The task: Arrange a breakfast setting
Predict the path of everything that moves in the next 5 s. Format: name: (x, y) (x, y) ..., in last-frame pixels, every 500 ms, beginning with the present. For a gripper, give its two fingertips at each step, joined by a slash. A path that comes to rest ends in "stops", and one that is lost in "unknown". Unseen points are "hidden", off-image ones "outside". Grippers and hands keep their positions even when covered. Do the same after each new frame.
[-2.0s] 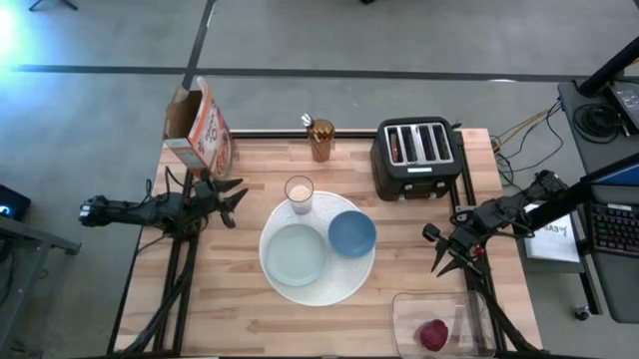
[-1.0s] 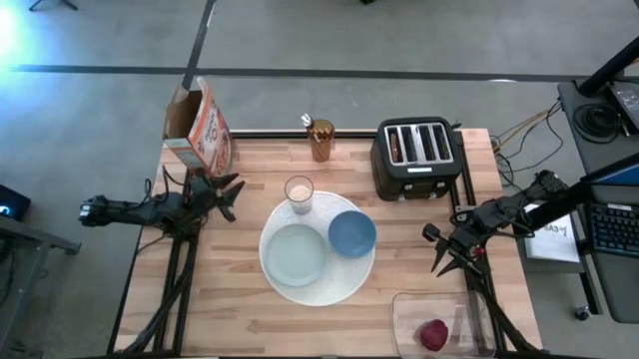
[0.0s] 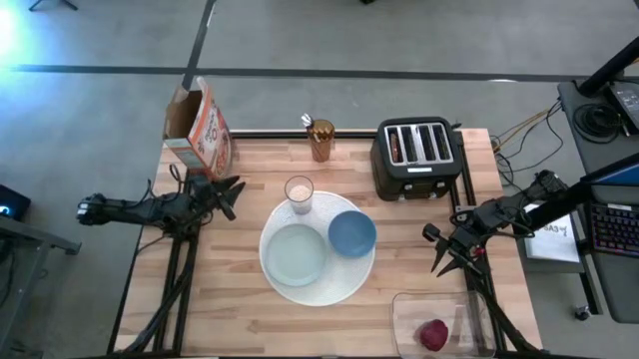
robot's left gripper: (241, 177)/(245, 182) (245, 179)/(248, 183) (234, 187)/(241, 188) (212, 187)/(221, 186) (208, 184)/(219, 182) (208, 185)/(228, 180) (216, 184)/(239, 179) (214, 182)/(238, 176) (221, 166)/(245, 162) (220, 176)/(244, 171) (205, 190)/(227, 182)

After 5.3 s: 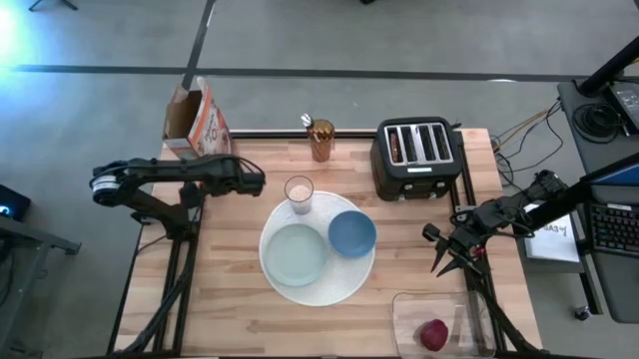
robot's left gripper: (199, 189)/(220, 179) (198, 186)/(217, 174) (208, 175)/(228, 164) (216, 168)/(236, 158) (227, 161)/(248, 153) (226, 173)/(247, 165) (212, 183)/(232, 172) (209, 175)/(230, 166) (216, 178)/(237, 169) (216, 175)/(240, 167) (213, 165)/(237, 156)

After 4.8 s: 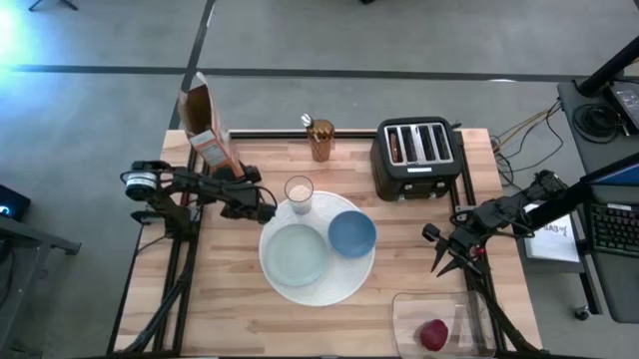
orange cereal box: (210, 132) (214, 129) (214, 129) (215, 128) (216, 128) (217, 128) (220, 131) (220, 137) (219, 144) (221, 154) (225, 168)
robot's left gripper: (214, 170)/(238, 161) (214, 160)/(239, 152) (213, 158)/(237, 151) (217, 155)/(233, 149) (216, 155)/(232, 150) (216, 156)/(232, 152) (216, 157)/(233, 154) (216, 159)/(232, 156) (212, 164)/(229, 163) (216, 181)/(233, 184) (218, 197)/(233, 203)

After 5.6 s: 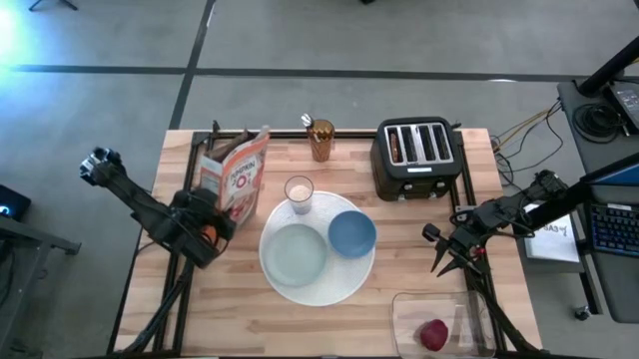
orange cereal box: (231, 185) (235, 197) (232, 212) (241, 219) (252, 243) (264, 253) (271, 258) (274, 258) (279, 258) (281, 265) (284, 269)
robot's left gripper: (218, 201)/(231, 209) (216, 206)/(227, 216) (210, 218)/(221, 229) (217, 221)/(227, 233) (232, 249)/(241, 265) (244, 253)/(253, 270) (254, 256)/(260, 273) (256, 255)/(261, 272) (261, 254)/(265, 270) (263, 258)/(269, 272) (270, 259)/(277, 272)

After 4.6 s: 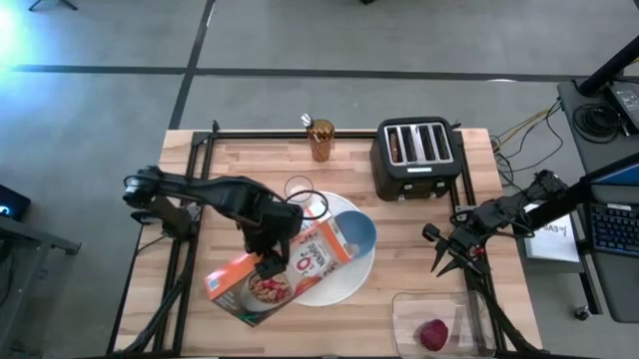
orange cereal box: (281, 266) (285, 269) (288, 270) (293, 271) (298, 267) (299, 264) (299, 263) (299, 262) (302, 259) (300, 254) (293, 249)
robot's left gripper: (264, 260)/(270, 274) (270, 261)/(277, 274) (273, 260)/(282, 270) (279, 259)/(289, 267) (284, 257)/(294, 263) (286, 254)/(297, 259) (286, 252)/(297, 256) (286, 251)/(299, 253) (292, 246)/(305, 246) (292, 244)/(305, 245) (281, 241)/(292, 248)

